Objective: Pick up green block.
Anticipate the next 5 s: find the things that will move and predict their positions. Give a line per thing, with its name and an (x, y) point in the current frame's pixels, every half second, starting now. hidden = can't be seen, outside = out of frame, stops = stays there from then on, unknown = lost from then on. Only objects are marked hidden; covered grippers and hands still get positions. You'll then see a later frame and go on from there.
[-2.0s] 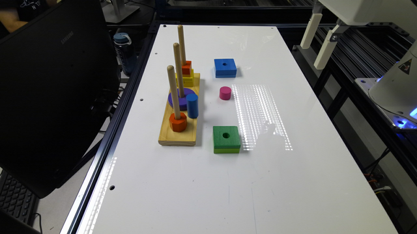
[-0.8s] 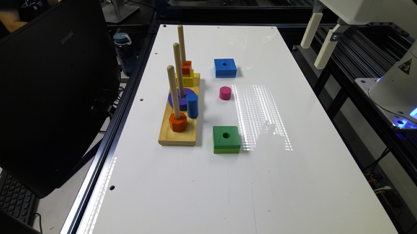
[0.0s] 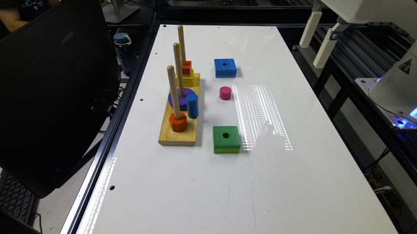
gripper: (307, 50) (303, 48) (286, 52) (280, 53) (269, 59) (259, 65) (248, 76) (242, 82) (242, 90) (243, 93) (240, 95)

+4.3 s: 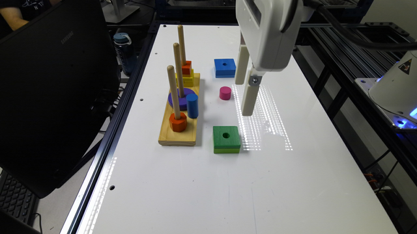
gripper: (243, 91) (241, 96) (238, 97) (236, 101) (234, 108) (229, 114) (225, 121) (224, 126) (224, 127) (224, 130) (222, 134)

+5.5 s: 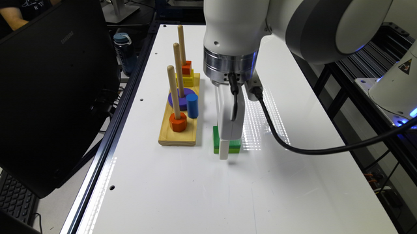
green square block: (227, 139) (227, 139) (227, 139) (226, 140) (226, 140) (226, 140) (226, 140) (226, 140) (226, 139) (226, 136) (229, 126)
gripper: (222, 135) (221, 139) (221, 139) (221, 139) (221, 139) (221, 139) (221, 139) (221, 138) (221, 138) (222, 134) (224, 122)

